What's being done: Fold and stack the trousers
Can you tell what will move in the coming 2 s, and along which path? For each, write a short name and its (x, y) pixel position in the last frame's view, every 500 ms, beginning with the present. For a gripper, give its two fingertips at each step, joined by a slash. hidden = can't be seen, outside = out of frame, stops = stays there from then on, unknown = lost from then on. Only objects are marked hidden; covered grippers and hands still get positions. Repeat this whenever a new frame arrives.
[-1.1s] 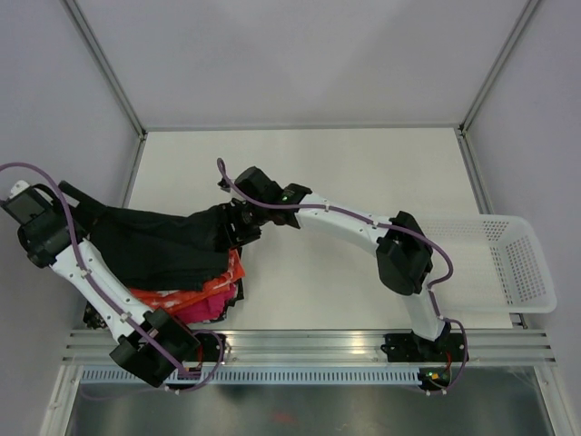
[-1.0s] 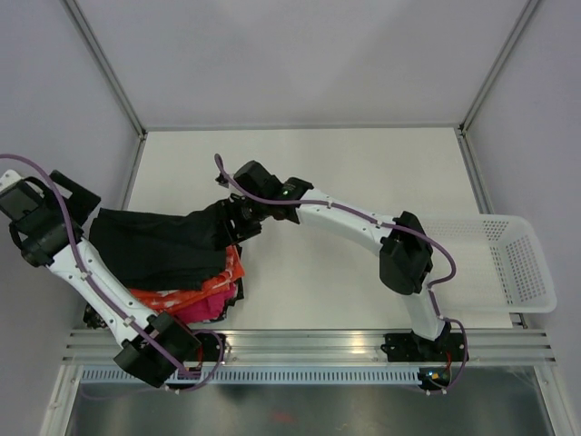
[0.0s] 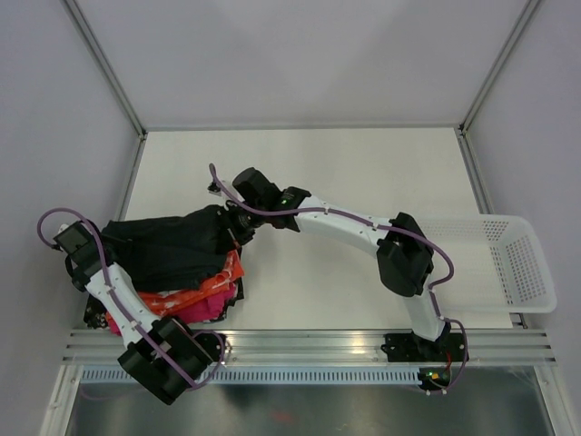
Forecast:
robot's left gripper: (129, 248)/(129, 248) (107, 202)/(114, 188) (153, 138)/(178, 124) (171, 154)/(198, 146) (169, 161)/(196, 153)
robot's right gripper: (217, 253)/(217, 253) (220, 236)/(221, 235) (329, 101)/(356, 102) (373, 136)/(404, 137) (368, 124)/(398, 125)

